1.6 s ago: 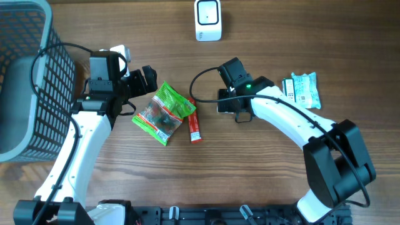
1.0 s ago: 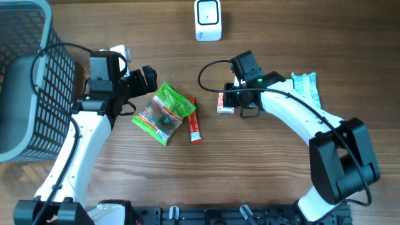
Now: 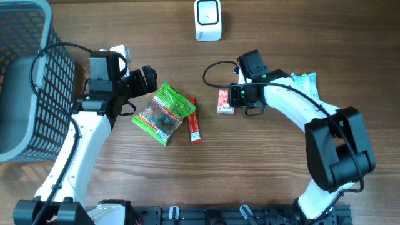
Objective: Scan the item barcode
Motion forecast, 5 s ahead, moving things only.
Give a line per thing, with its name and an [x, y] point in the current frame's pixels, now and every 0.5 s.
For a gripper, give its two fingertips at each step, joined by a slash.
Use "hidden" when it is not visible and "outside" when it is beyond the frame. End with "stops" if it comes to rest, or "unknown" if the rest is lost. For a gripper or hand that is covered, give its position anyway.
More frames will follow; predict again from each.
small red tissue pack: [226, 102] [226, 102] [226, 102] [226, 102] [225, 102] [232, 88] [277, 31] hidden hidden [212, 3] hidden
robot's right gripper: [229, 100]/[237, 101] [230, 100]/[238, 101] [228, 100]/[238, 101] [231, 101]/[239, 102] [227, 104]/[231, 105] [235, 93]/[236, 93] [283, 41]/[284, 41] outside [211, 1]/[212, 0] [215, 10]/[215, 9] [215, 4]/[215, 3]

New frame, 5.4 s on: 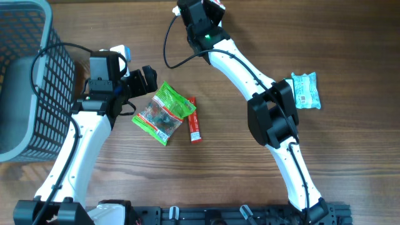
small red tissue pack: [217, 2] hidden [280, 80] [289, 123] [289, 123] [289, 123] [289, 123] [289, 123] [289, 123] hidden hidden
red stick sachet: [194, 120] [194, 120] [194, 120] [194, 120] [194, 120] [194, 120] [194, 120] [205, 114] [220, 108] [225, 105] [228, 104]
robot's right gripper: [213, 8]/[214, 7] [225, 24]/[225, 24] [291, 71]/[292, 71] [278, 89]/[309, 91] [212, 90]/[233, 91] [186, 106]/[197, 103] [183, 107]/[199, 103] [188, 125]/[199, 123] [215, 115]/[227, 114] [228, 112]/[244, 111] [229, 113]/[241, 111]

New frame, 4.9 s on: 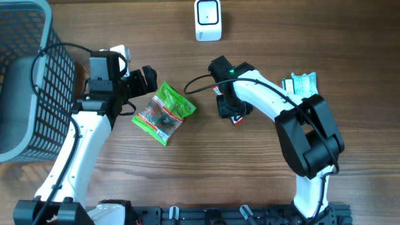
red stick sachet: [227, 104] [228, 104] [229, 104] [229, 104] [235, 101] [247, 89] [251, 56] hidden hidden [223, 25] [215, 30]
robot's right gripper: [228, 114]/[239, 113] [231, 110]/[244, 109] [234, 118]/[245, 117] [234, 113]/[246, 111] [237, 115]/[242, 114] [258, 98]/[259, 98] [267, 56]/[268, 55] [258, 8]/[258, 8] [232, 14]/[232, 14] [230, 34]/[230, 33] [224, 39]/[224, 39]

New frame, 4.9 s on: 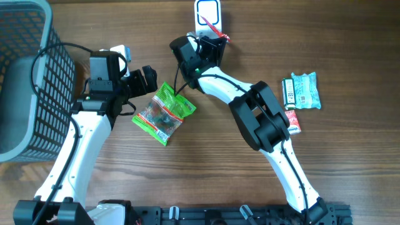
red stick sachet: [216, 29] [214, 35] [214, 38] [211, 29] [221, 39] [224, 26] [231, 18] [241, 32] hidden [312, 119] [312, 119]
robot's right gripper: [224, 39]/[224, 38] [223, 47]/[223, 47] [223, 49]/[223, 49] [222, 40]/[223, 39] [228, 45]/[228, 44] [233, 31]/[233, 31] [243, 23]/[243, 22] [251, 40]/[251, 40] [301, 94]/[301, 94] [253, 97]/[272, 97] [180, 102]/[196, 92]

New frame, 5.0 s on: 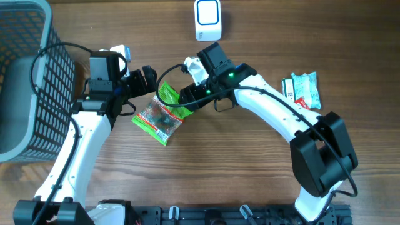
green snack bag: [164, 113] [163, 114] [187, 112] [197, 111] [204, 114] [221, 114] [221, 115] [220, 116] [218, 118] stops
robot's right gripper: [180, 102]/[196, 92] [182, 105]/[192, 99] [225, 106]/[225, 106] [220, 98]/[233, 94] [226, 115]/[226, 114] [232, 108]/[252, 103] [216, 107]/[239, 102] [212, 115]/[234, 108] [212, 116]/[234, 107] [211, 121]/[231, 112] [213, 123]/[237, 113]

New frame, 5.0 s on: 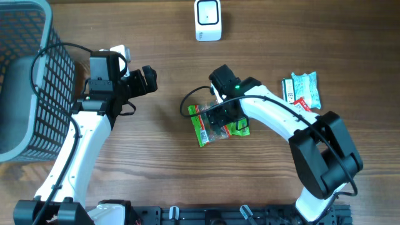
green snack bag: [218, 121] [216, 120] [216, 102] hidden hidden hidden hidden hidden [205, 4] [224, 29] [256, 71]
robot's right gripper: [213, 123]/[237, 113] [222, 119]/[225, 118] [224, 94]/[225, 94] [224, 74]/[225, 73] [232, 65]/[234, 64] outside outside [200, 2]/[200, 1] [200, 5]/[201, 4] outside [242, 58]/[243, 57]

